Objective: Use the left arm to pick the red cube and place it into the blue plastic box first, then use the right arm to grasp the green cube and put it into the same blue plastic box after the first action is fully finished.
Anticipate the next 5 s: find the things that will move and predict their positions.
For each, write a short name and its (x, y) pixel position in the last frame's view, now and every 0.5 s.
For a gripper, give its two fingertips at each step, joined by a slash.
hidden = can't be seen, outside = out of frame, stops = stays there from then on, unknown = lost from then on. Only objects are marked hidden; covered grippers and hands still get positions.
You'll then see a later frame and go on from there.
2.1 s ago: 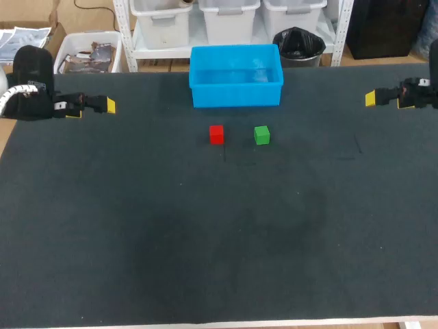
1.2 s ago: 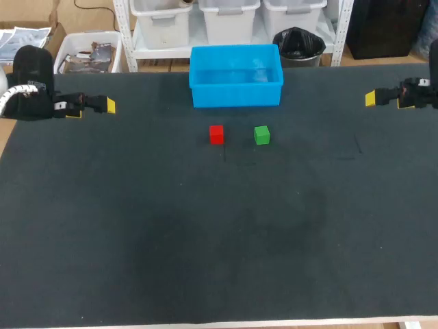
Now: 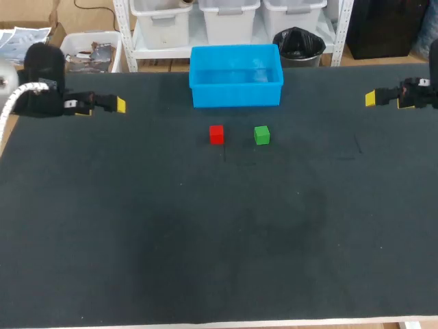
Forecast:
robot's left gripper: (88, 111)/(120, 109) (119, 101)/(154, 98) (138, 99)/(176, 96) (158, 97)/(198, 96) (171, 97)/(213, 96) (178, 93)/(220, 93) (182, 89)/(223, 87) (182, 89)/(223, 88) (188, 112)/(228, 110) (193, 127)/(231, 126) (193, 134)/(230, 133)

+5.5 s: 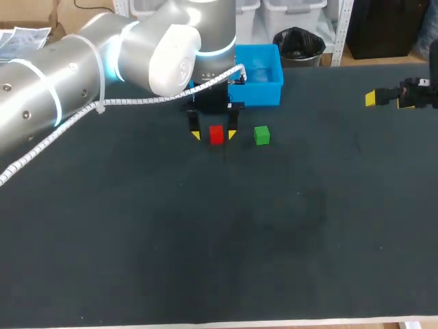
red cube: (216, 134) (215, 116) (215, 97) (216, 74) (220, 49) (221, 42) (225, 55) (229, 74) (233, 81) (235, 81) (237, 82)
robot's left gripper: (198, 137)/(226, 137) (207, 135)/(219, 135) (208, 105)/(221, 105) (208, 78)/(221, 77) (213, 51)/(226, 49) (215, 44)/(227, 40) (215, 55)/(226, 50) (213, 63)/(226, 57) (206, 50)/(240, 41) (198, 43)/(233, 41) (180, 49)/(212, 55)

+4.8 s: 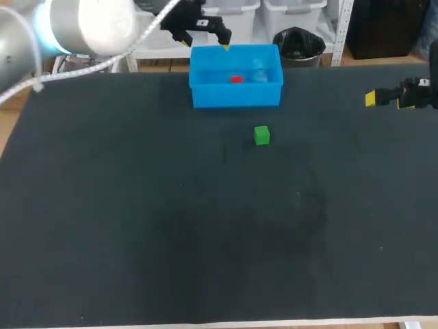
robot's left gripper: (190, 44)/(224, 47) (165, 65)/(193, 77) (149, 89)/(173, 103) (145, 94)/(167, 109) stops
robot's right gripper: (367, 101)/(398, 104) (367, 101)/(398, 104) (367, 101)/(398, 104) (367, 101)/(398, 104) (367, 101)/(398, 104) (359, 113)/(389, 114) (331, 111)/(363, 109) (267, 90)/(303, 88) (241, 79)/(281, 76) (237, 81)/(278, 80) (243, 86)/(285, 84)

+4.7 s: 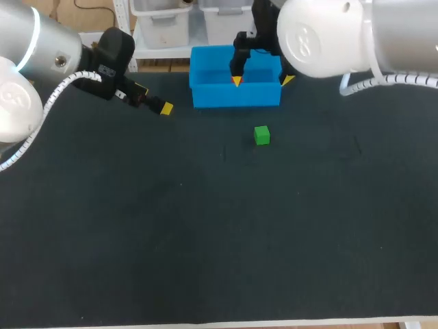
green cube: (261, 135) (261, 135) (261, 135) (261, 135) (261, 135) (261, 135) (261, 135) (261, 135) (261, 135) (259, 136) (264, 119)
robot's right gripper: (239, 83)/(280, 82) (246, 90)/(287, 85) (242, 95)/(283, 90) (242, 108)/(282, 104) (241, 124)/(280, 119) (244, 126)/(281, 119) (245, 129)/(281, 123) (244, 134)/(279, 129) (243, 136)/(276, 133) (253, 141)/(265, 140) (257, 124)/(270, 122)

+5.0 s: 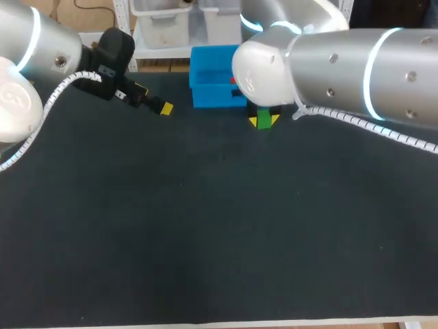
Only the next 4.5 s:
green cube: (264, 119) (268, 91) (267, 65) (267, 39) (268, 26) (270, 20) (265, 16) (264, 17) (261, 24) (259, 37)
robot's right gripper: (257, 124)/(270, 122) (261, 97)/(274, 95) (258, 69)/(272, 68) (257, 42)/(271, 41) (257, 26)/(269, 25) (260, 22)/(271, 20) (256, 18)/(266, 16) (254, 20)/(263, 18) (252, 27)/(260, 25) (250, 40)/(258, 39)

